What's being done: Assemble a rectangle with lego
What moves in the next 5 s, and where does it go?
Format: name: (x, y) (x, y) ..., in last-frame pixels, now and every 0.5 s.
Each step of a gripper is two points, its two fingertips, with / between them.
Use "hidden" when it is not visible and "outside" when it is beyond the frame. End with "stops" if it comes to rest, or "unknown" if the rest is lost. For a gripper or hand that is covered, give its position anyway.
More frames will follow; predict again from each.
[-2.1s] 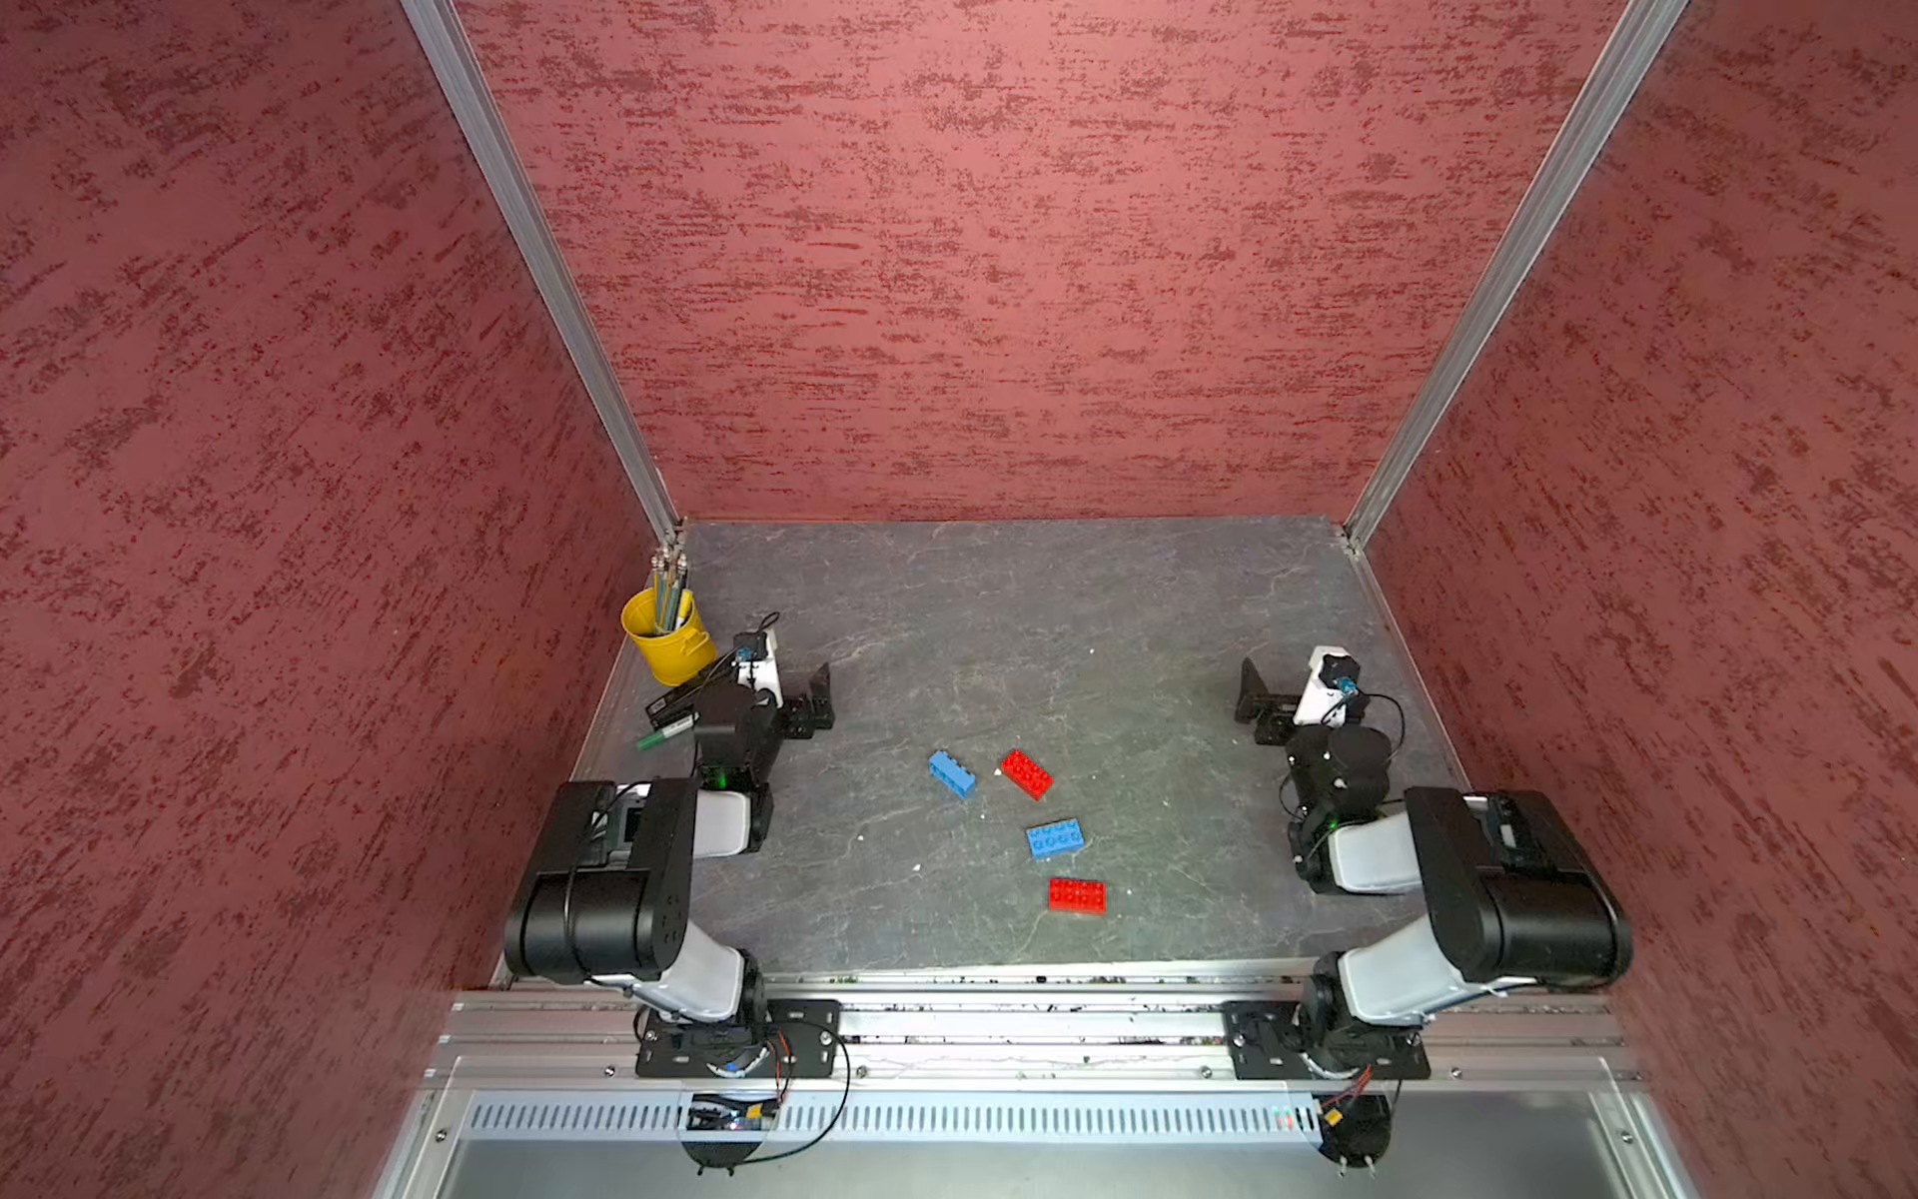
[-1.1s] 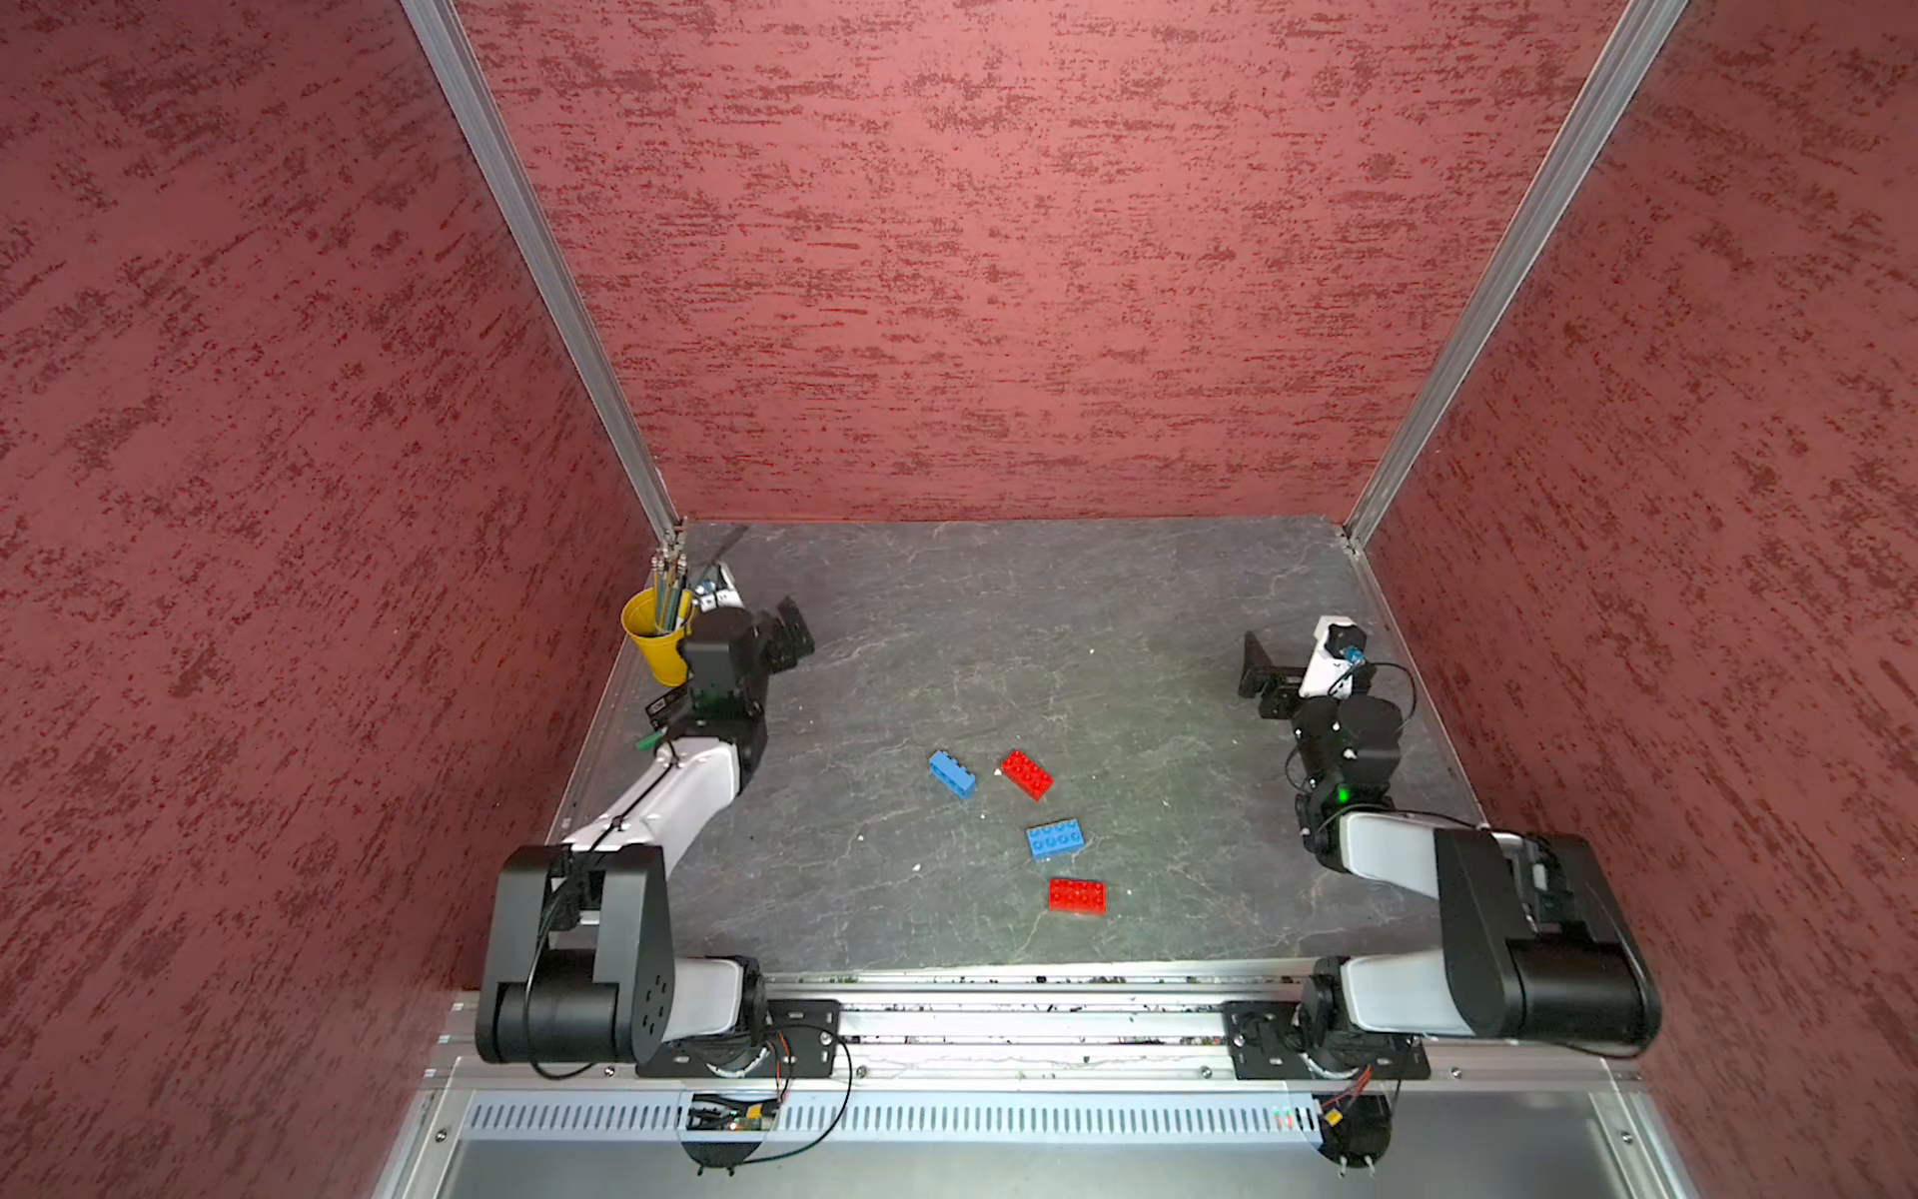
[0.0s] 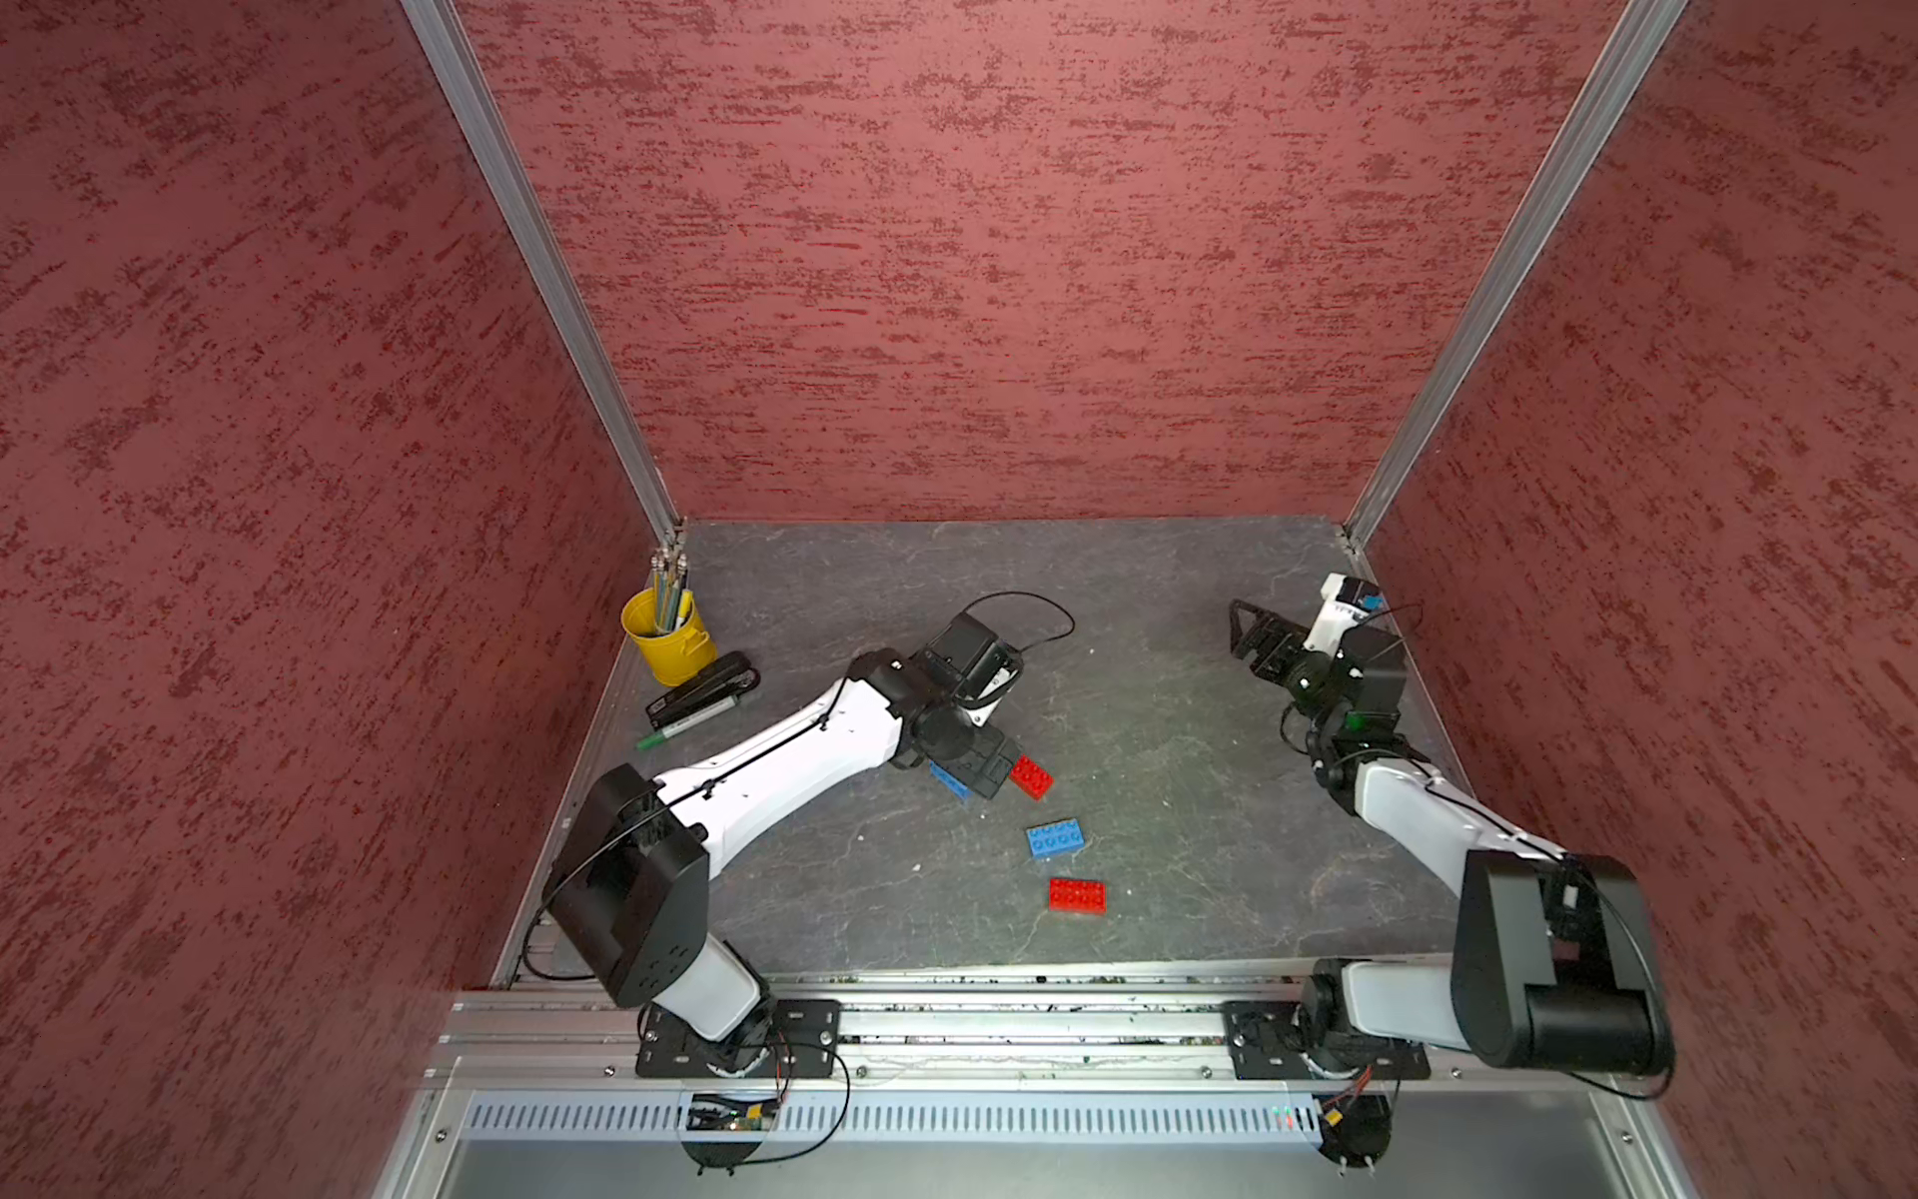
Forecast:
blue lego brick: (950, 773) hidden (950, 773) (950, 773) (950, 773) hidden hidden hidden (1036, 695) (1043, 680) (1044, 680)
robot's left gripper: (941, 728)/(1002, 773) (921, 752)/(980, 797) (929, 751)/(974, 784) (935, 754)/(972, 781) (931, 756)/(971, 784) (922, 764)/(966, 794) (924, 754)/(963, 780) (988, 653)/(1030, 676) (1016, 672)/(1046, 706) (1030, 660)/(1056, 698) (1027, 657)/(1054, 695)
robot's right gripper: (1235, 603)/(1284, 624) (1225, 612)/(1271, 633) (1223, 612)/(1270, 633) (1223, 612)/(1270, 633) (1223, 613)/(1270, 634) (1223, 613)/(1269, 634) (1223, 611)/(1269, 632) (1171, 612)/(1208, 626) (1097, 638)/(1117, 642) (1061, 647)/(1087, 645) (1036, 671)/(1061, 665)

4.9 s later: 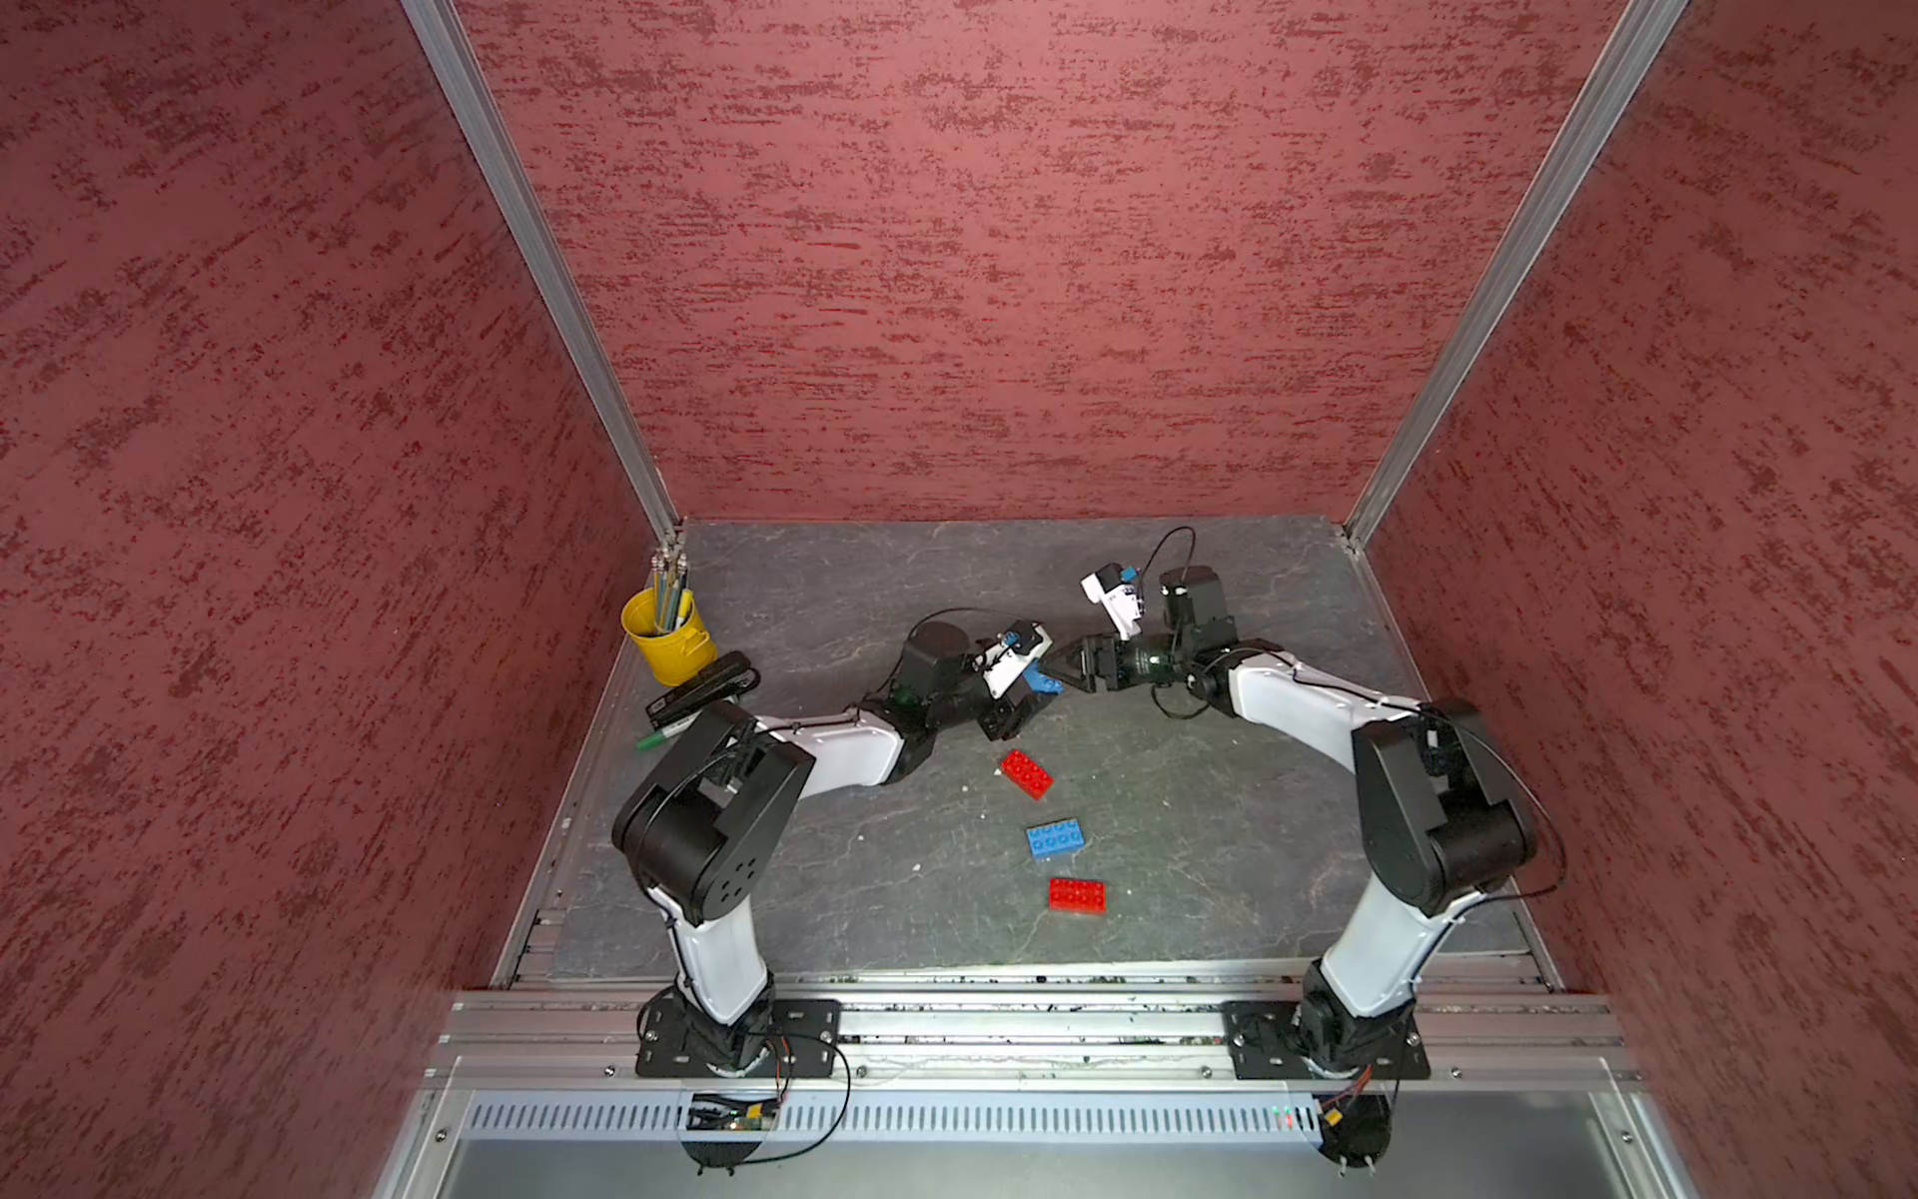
blue lego brick: (1043, 680) (1046, 681) (1049, 683) (1049, 680) (1049, 635) hidden hidden hidden (1034, 662) stops
robot's left gripper: (1027, 657)/(1054, 695) (1030, 656)/(1058, 695) (1033, 663)/(1060, 702) (1030, 661)/(1060, 700) (1000, 661)/(1046, 719) (898, 639)/(966, 648) (927, 664)/(997, 678) (957, 685)/(1026, 718) (1013, 749)/(1064, 805) (991, 752)/(1042, 799) (1007, 762)/(1041, 793)
robot's right gripper: (1040, 665)/(1064, 660) (1034, 673)/(1055, 667) (1026, 678)/(1047, 672) (1029, 681)/(1041, 677) (1041, 651)/(1055, 649) (1027, 636)/(1045, 636) (1026, 652)/(1049, 654) (1038, 648)/(1073, 651) (1137, 642)/(1174, 654) (1127, 644)/(1162, 655) (1124, 638)/(1157, 649)

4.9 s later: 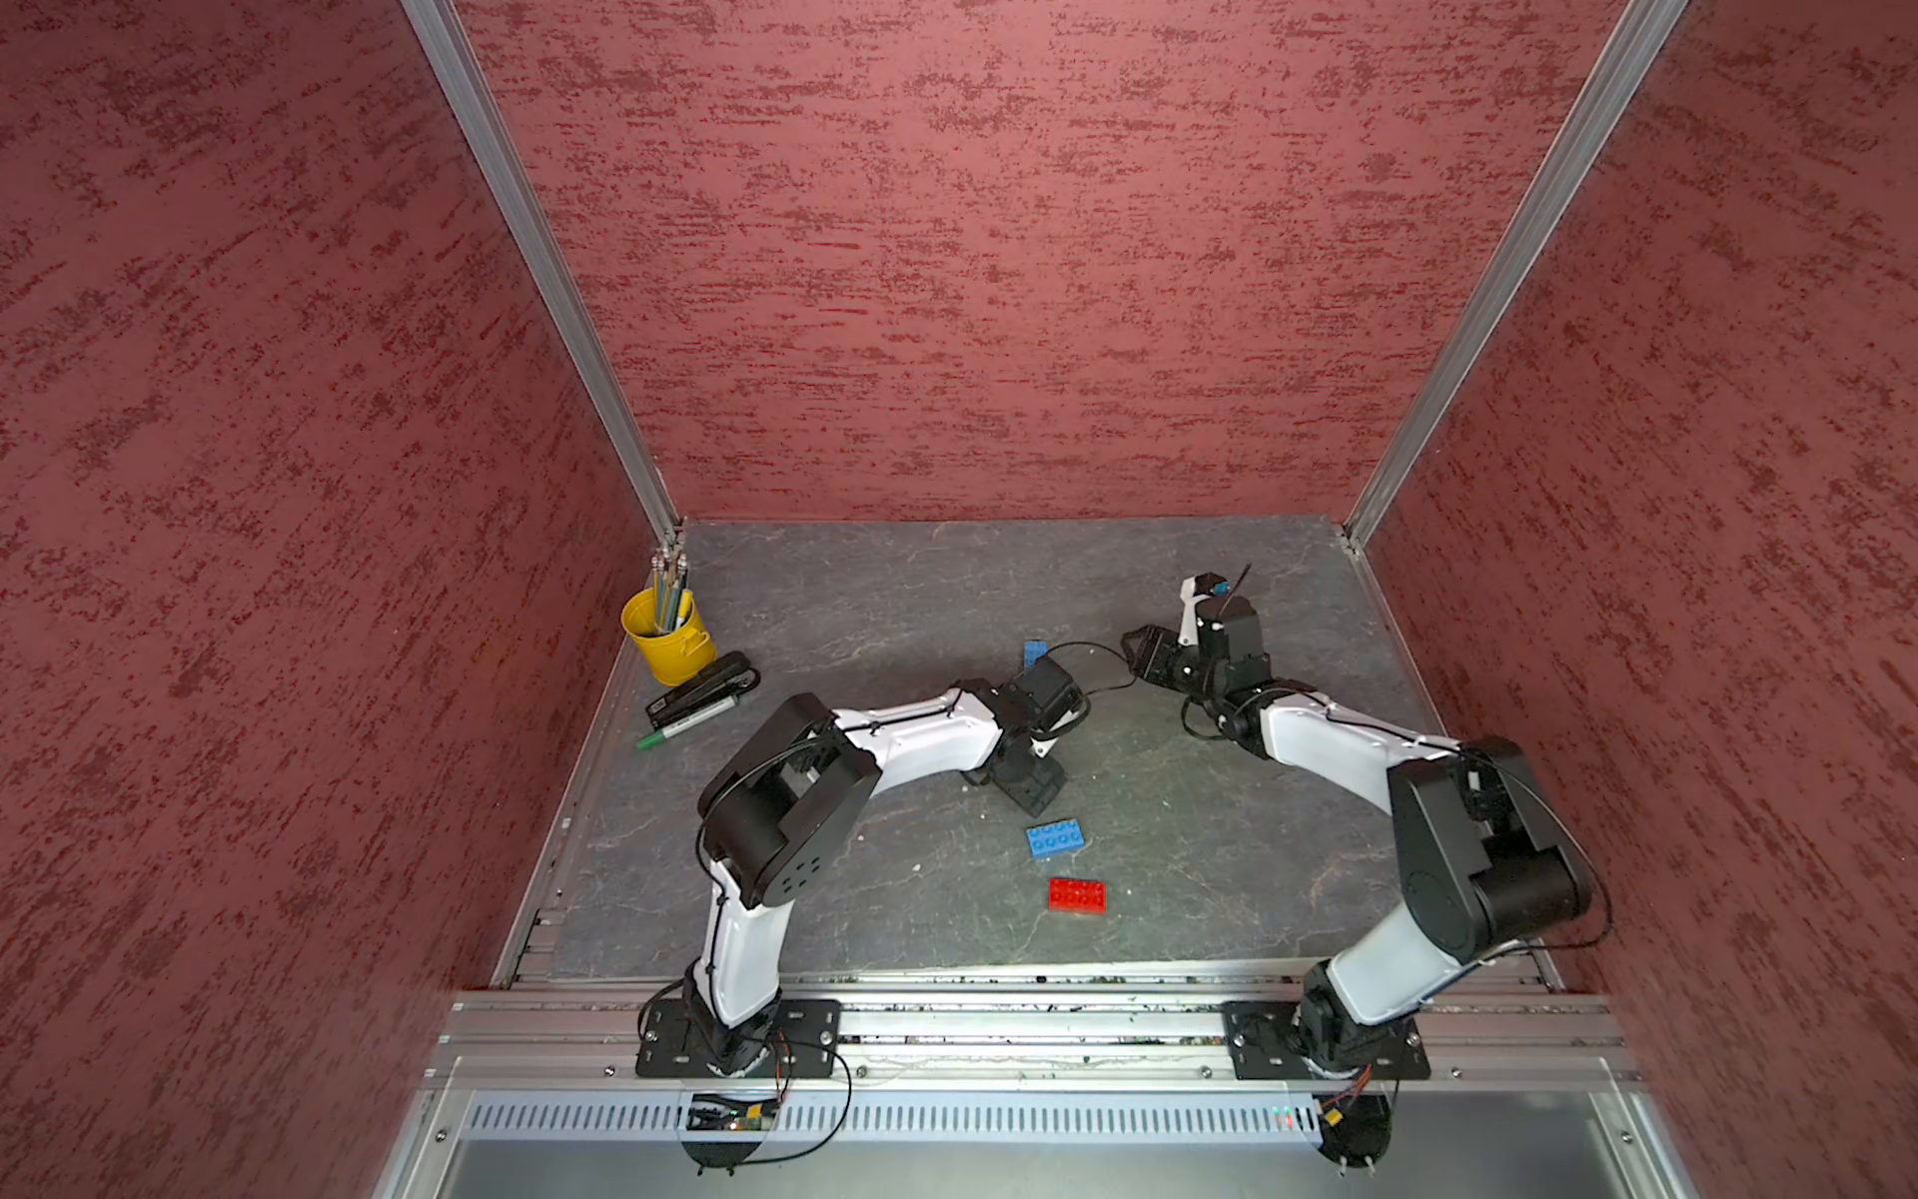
robot's left gripper: (1003, 759)/(1044, 797) (986, 741)/(1026, 763) (961, 731)/(1007, 735) (927, 708)/(997, 708) (796, 707)/(861, 680) (807, 723)/(868, 697) (810, 725)/(872, 700) (816, 725)/(878, 699) (854, 689)/(924, 685) (903, 629)/(969, 652) (893, 624)/(961, 647)
robot's right gripper: (1125, 639)/(1158, 650) (1122, 636)/(1153, 647) (1117, 638)/(1149, 650) (1097, 638)/(1135, 648) (974, 701)/(1028, 698) (954, 727)/(1012, 723) (954, 726)/(1001, 721) (958, 724)/(999, 717) (982, 667)/(1024, 661) (1022, 620)/(1062, 618) (1008, 625)/(1047, 625)

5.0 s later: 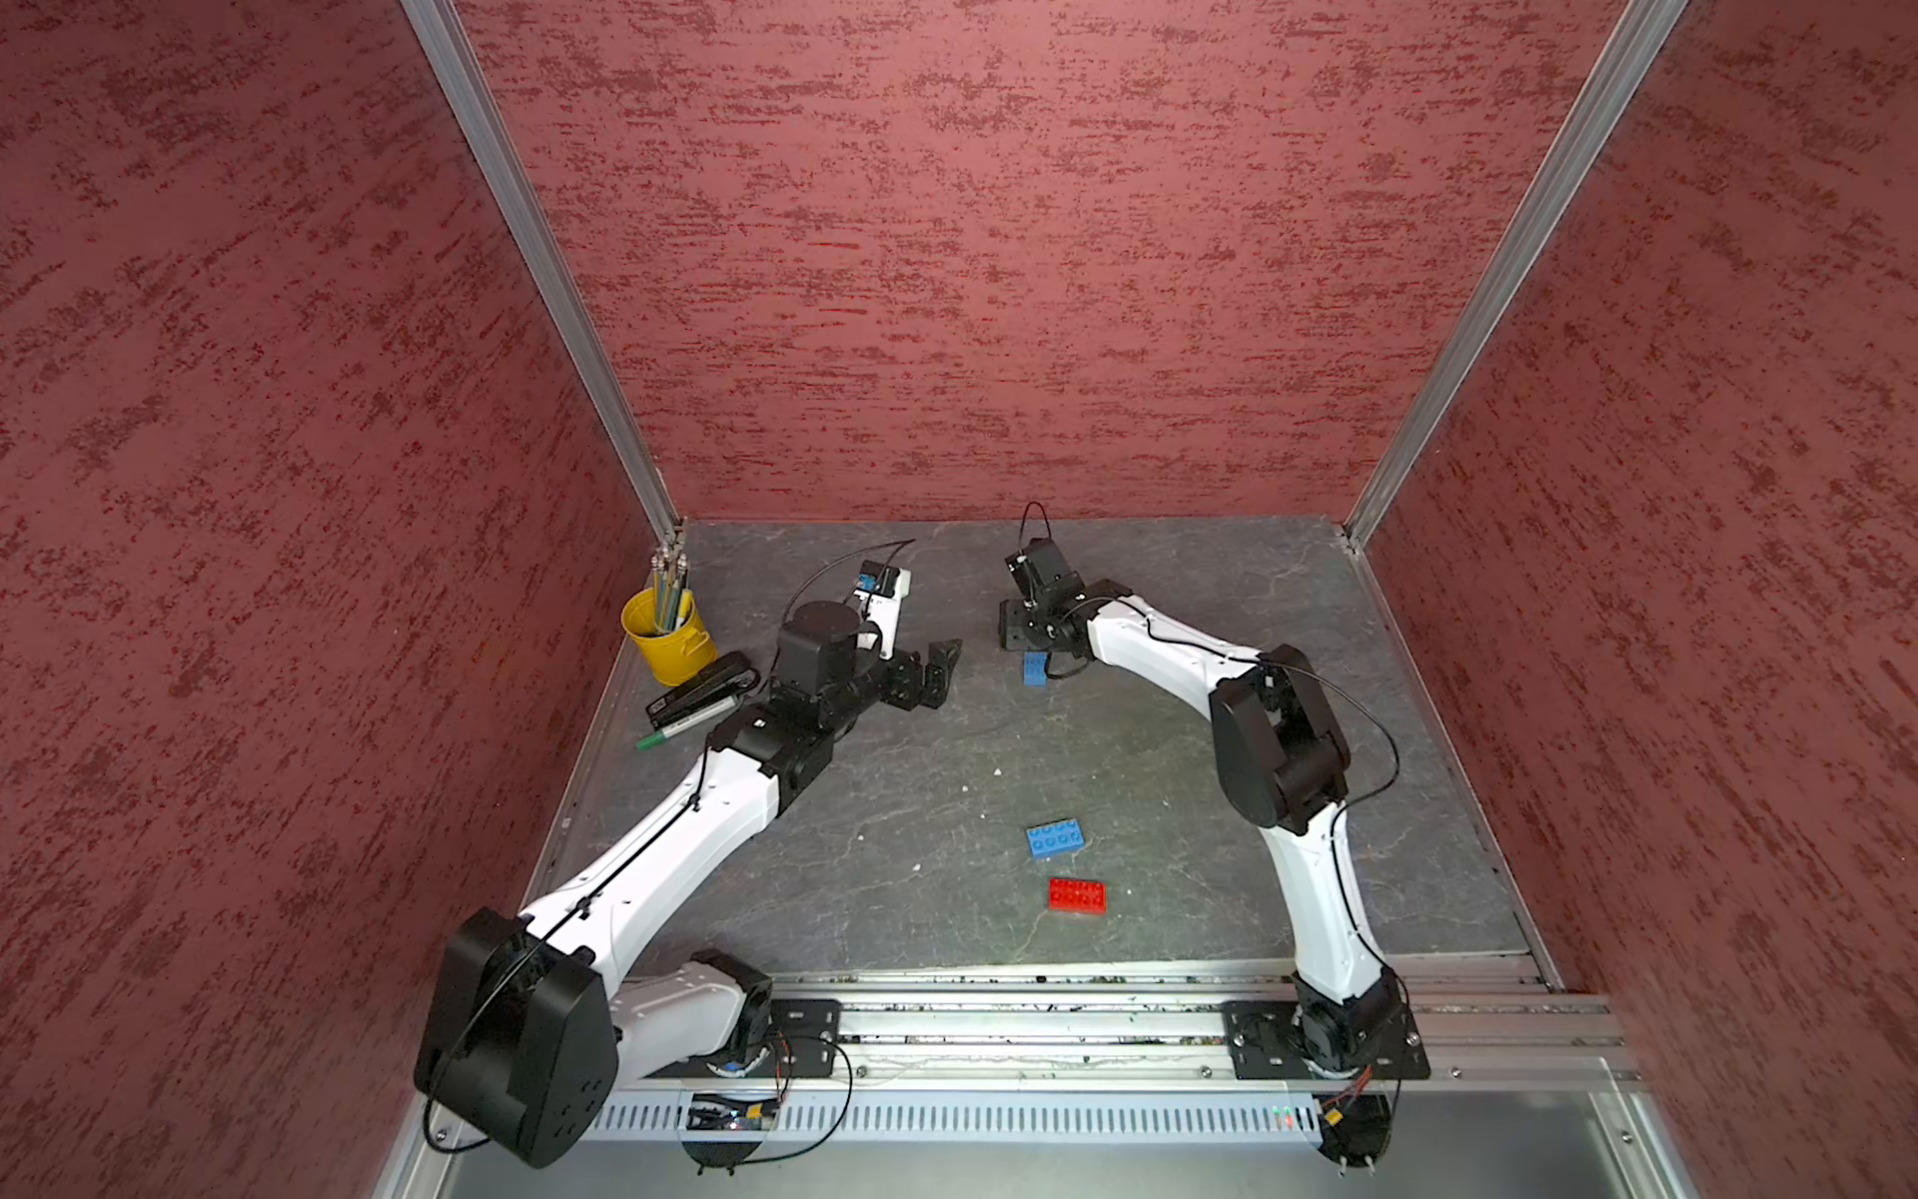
robot's right gripper: (1009, 626)/(1048, 627) (1017, 627)/(1055, 628) (1018, 627)/(1056, 628) (1022, 625)/(1060, 626) (1021, 625)/(1059, 627) (1020, 626)/(1058, 628) (1021, 625)/(1060, 627) (1022, 636)/(1065, 637) (1023, 642)/(1063, 643) (1027, 642)/(1065, 644) (1050, 636)/(1090, 639)

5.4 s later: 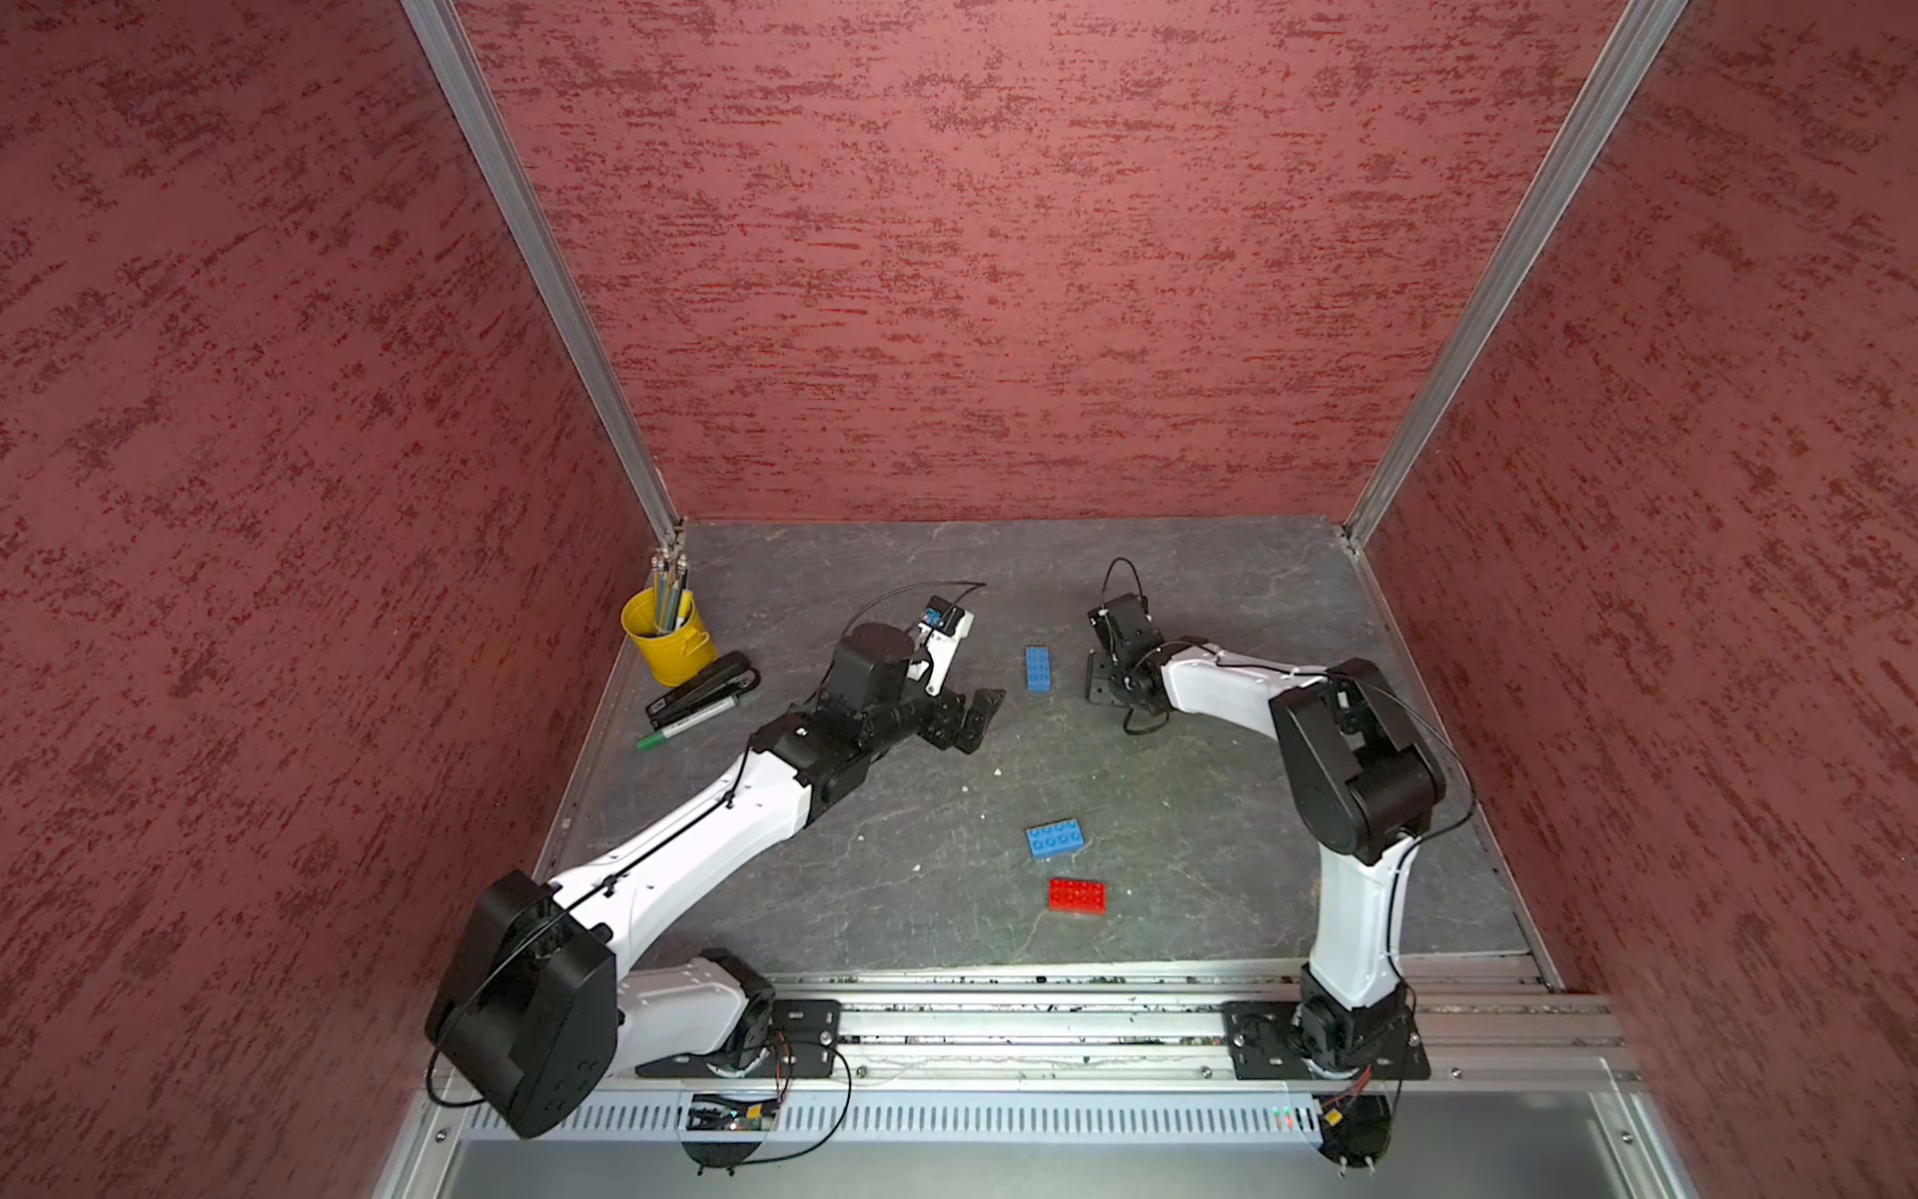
robot's right gripper: (1096, 682)/(1136, 688) (1093, 684)/(1143, 690) (1089, 666)/(1133, 670) (1096, 674)/(1144, 677) (1097, 688)/(1148, 692) (1101, 691)/(1142, 695) (1064, 620)/(1105, 623) (1011, 633)/(1050, 632) stops

